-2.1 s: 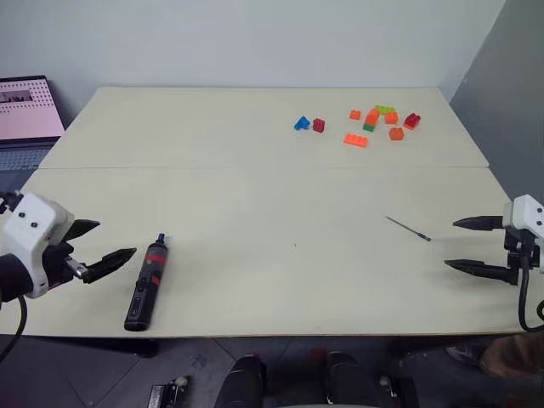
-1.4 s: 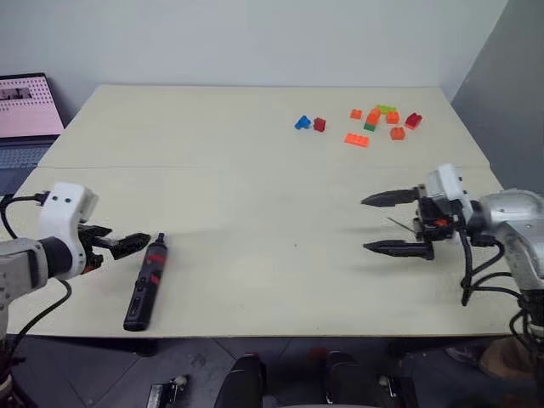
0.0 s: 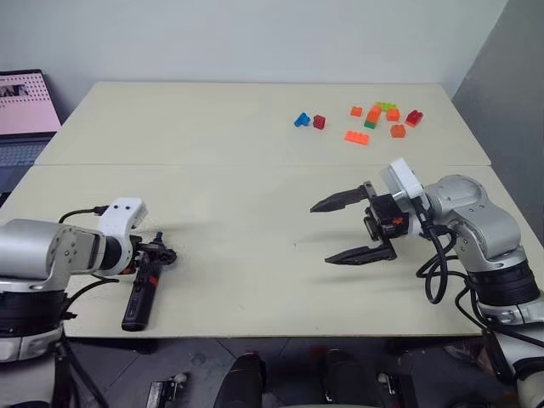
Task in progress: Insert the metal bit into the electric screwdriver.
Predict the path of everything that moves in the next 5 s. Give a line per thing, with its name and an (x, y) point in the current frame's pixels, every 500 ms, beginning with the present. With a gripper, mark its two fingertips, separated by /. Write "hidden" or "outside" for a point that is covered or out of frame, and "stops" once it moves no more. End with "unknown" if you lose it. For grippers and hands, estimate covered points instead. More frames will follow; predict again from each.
black electric screwdriver: (146, 283) (142, 285) (161, 273) (255, 219) (301, 198) (290, 204) (283, 207) (284, 206) (284, 206) (283, 205) (286, 201)
long metal bit: hidden hidden hidden (410, 229) (410, 229) (410, 229) (410, 229) (408, 229) (406, 226) (397, 212) (366, 152)
left gripper: (144, 247)/(175, 256) (146, 248)/(174, 254) (168, 238)/(188, 244) (261, 187)/(282, 197) (300, 169)/(323, 179) (284, 177)/(307, 186) (276, 182)/(297, 192) (278, 181)/(299, 191) (277, 181)/(298, 190) (276, 180)/(298, 189) (282, 175)/(302, 188)
right gripper: (310, 210)/(325, 260) (309, 211)/(323, 261) (315, 207)/(327, 258) (346, 188)/(347, 238) (370, 175)/(359, 221) (374, 183)/(365, 228) (395, 195)/(384, 228) (409, 209)/(396, 228) (411, 223)/(403, 232) (403, 212)/(399, 216) (367, 156)/(365, 160)

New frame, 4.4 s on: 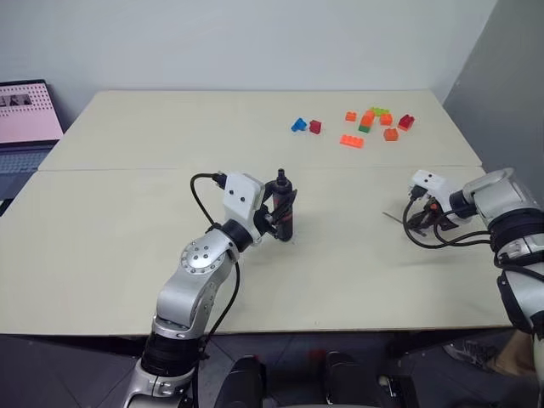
black electric screwdriver: (283, 206) (281, 201) (303, 199) (298, 210) (294, 211) stops
long metal bit: (405, 224) (369, 163) (356, 107) (322, 106) (299, 129) (293, 140) (295, 144) (292, 148) (286, 139) (286, 149) (288, 151)
left gripper: (276, 181)/(298, 190) (277, 176)/(298, 188) (300, 172)/(321, 188) (295, 183)/(315, 196) (290, 185)/(310, 199) stops
right gripper: (411, 224)/(406, 228) (371, 167)/(369, 170) (353, 116)/(351, 120) (320, 116)/(319, 120) (298, 136)/(296, 140) (292, 147)/(290, 151) (294, 150)/(292, 155) (292, 154)/(289, 158) (285, 146)/(282, 150) (285, 154)/(283, 158) (287, 156)/(284, 160)

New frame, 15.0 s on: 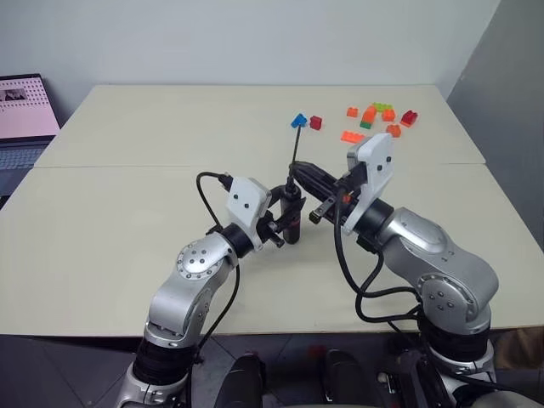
black electric screwdriver: (291, 211) (291, 194) (290, 196) (288, 199) stops
long metal bit: (295, 156) (311, 107) (302, 116) (291, 128) (288, 140) (285, 143) (287, 144) (287, 147) (285, 148) (283, 150) (283, 156)
left gripper: (286, 186)/(305, 198) (285, 170)/(306, 180) (284, 173)/(305, 183) (282, 176)/(303, 186) stops
right gripper: (293, 162)/(290, 167) (309, 122)/(304, 126) (300, 129)/(296, 133) (290, 140)/(286, 145) (287, 150)/(284, 154) (285, 154)/(282, 158) (286, 154)/(283, 158) (287, 155)/(283, 159) (285, 156)/(281, 160) (284, 156)/(280, 161) (285, 167)/(276, 178)

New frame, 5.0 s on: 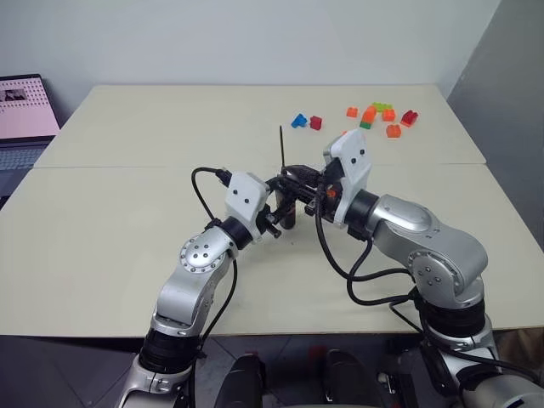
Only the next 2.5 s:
black electric screwdriver: (286, 200) (286, 197) (274, 161) (286, 197) stops
long metal bit: (283, 156) (285, 149) (326, 148) (340, 215) (337, 217) (334, 219)
left gripper: (280, 178)/(299, 189) (280, 175)/(301, 186) (289, 151)/(296, 173) (306, 196)/(301, 215) (267, 182)/(273, 210) (223, 187)/(237, 221)
right gripper: (285, 167)/(276, 178) (328, 139)/(295, 165) (410, 156)/(386, 200) (398, 184)/(382, 233) (400, 189)/(385, 235) (402, 195)/(388, 238)

